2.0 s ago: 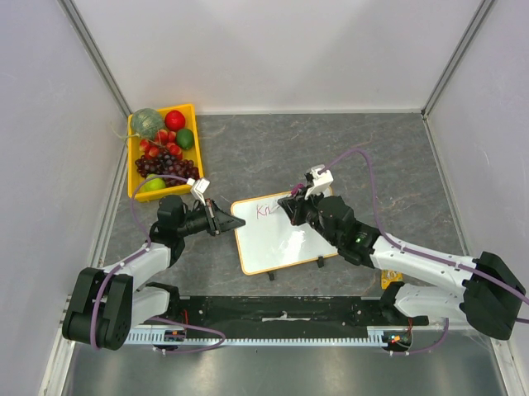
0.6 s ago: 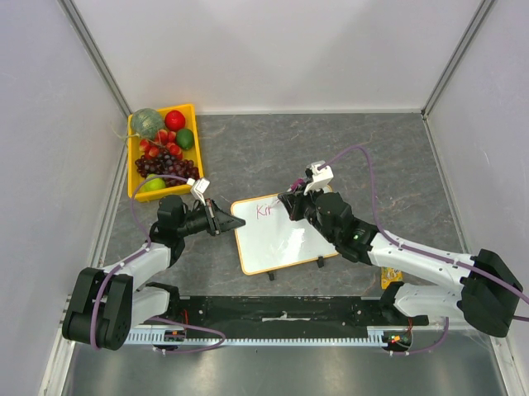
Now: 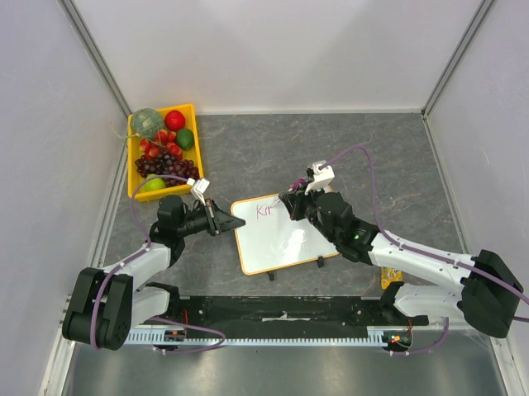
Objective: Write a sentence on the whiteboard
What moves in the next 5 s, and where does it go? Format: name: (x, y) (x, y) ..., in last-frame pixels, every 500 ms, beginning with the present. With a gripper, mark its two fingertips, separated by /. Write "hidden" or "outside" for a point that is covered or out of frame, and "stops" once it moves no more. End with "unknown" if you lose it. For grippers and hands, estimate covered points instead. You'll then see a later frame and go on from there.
white marker with magenta cap: (288, 193) (290, 194) (292, 196) (293, 196) (292, 195) (292, 194) (294, 196) (295, 195) (295, 189) stops
robot's right gripper: (284, 193)/(284, 193) (285, 198)/(285, 198) (289, 198)/(289, 198) (290, 194)/(290, 194) (289, 191)/(289, 191) (288, 196)/(289, 196) (290, 198)/(290, 198) (291, 197)/(292, 197) (289, 186)/(290, 185) stops

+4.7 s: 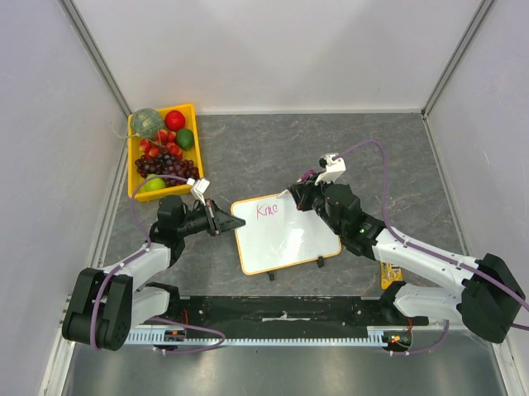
white marker with magenta cap: (295, 184) (296, 188) (297, 193) (298, 194) (300, 196) (311, 187) (317, 184) (317, 187) (310, 188) (301, 189) (299, 188)
robot's right gripper: (291, 184)/(292, 184) (292, 189)/(292, 189) (293, 193)/(293, 193) (293, 196)/(293, 196) (296, 198)/(296, 198) (300, 188)/(300, 188) (313, 184)/(313, 184) (311, 189)/(311, 189) (302, 191)/(302, 191) (295, 188)/(296, 188) (294, 188)/(294, 188)

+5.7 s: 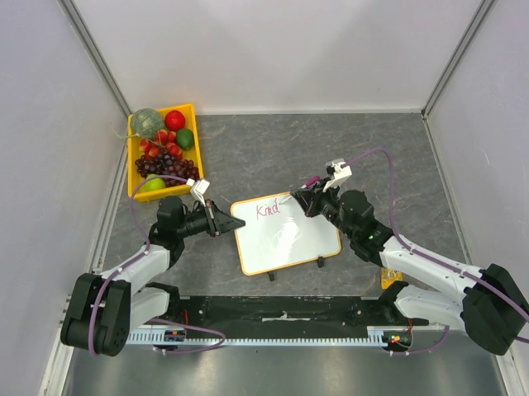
robot's right gripper: (295, 190)/(295, 190) (296, 192)/(296, 192) (297, 198)/(297, 198) (296, 195)/(296, 195) (298, 189)/(298, 189) (299, 191)/(299, 191) (300, 195)/(300, 195) (303, 195)/(303, 195) (300, 195)/(301, 195) (305, 191)/(305, 191) (306, 190)/(306, 190)

